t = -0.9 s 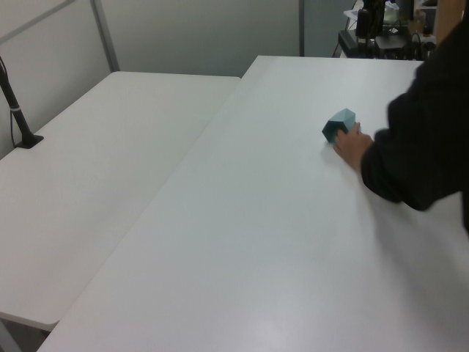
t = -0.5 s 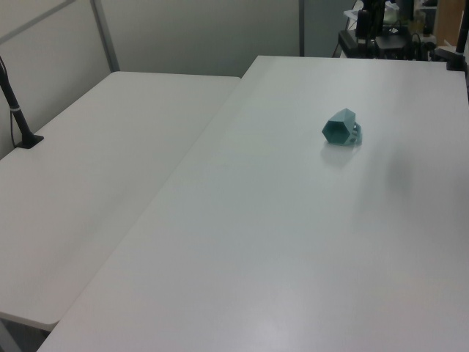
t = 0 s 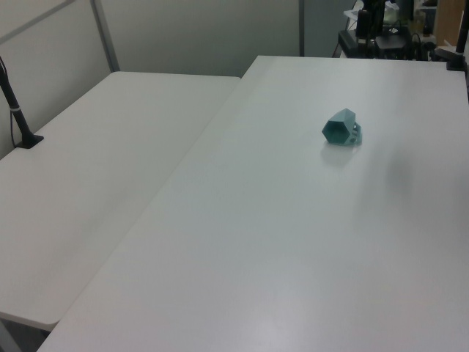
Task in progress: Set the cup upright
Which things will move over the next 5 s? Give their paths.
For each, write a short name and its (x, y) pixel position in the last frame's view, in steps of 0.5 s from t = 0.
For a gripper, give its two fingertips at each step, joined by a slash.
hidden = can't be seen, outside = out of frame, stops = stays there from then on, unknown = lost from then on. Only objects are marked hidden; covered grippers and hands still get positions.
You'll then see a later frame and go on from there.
teal faceted cup: (341, 127) (341, 127) (341, 127) (341, 127) (341, 127) (341, 127) (341, 127) (339, 128) (337, 126) (328, 109) (334, 112)
gripper: (373, 37)/(363, 50) (364, 50)/(355, 67) (345, 72)/(333, 102) (330, 99)/(324, 130) (337, 97)/(329, 127) (345, 101)/(337, 129) (343, 106)/(338, 125) (340, 112)/(339, 115) (338, 111)/(337, 114) (336, 95)/(336, 97) (342, 91)/(341, 92)

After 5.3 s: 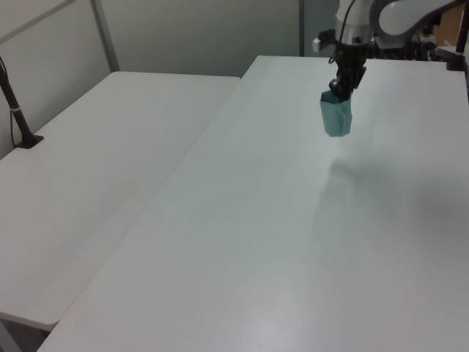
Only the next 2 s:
teal faceted cup: (336, 113) (340, 137) (342, 146) (343, 150) (344, 151)
gripper: (346, 102)/(345, 103) (349, 132)/(348, 132) (351, 137)/(350, 137) (352, 139)/(351, 139) (354, 139)/(349, 142)

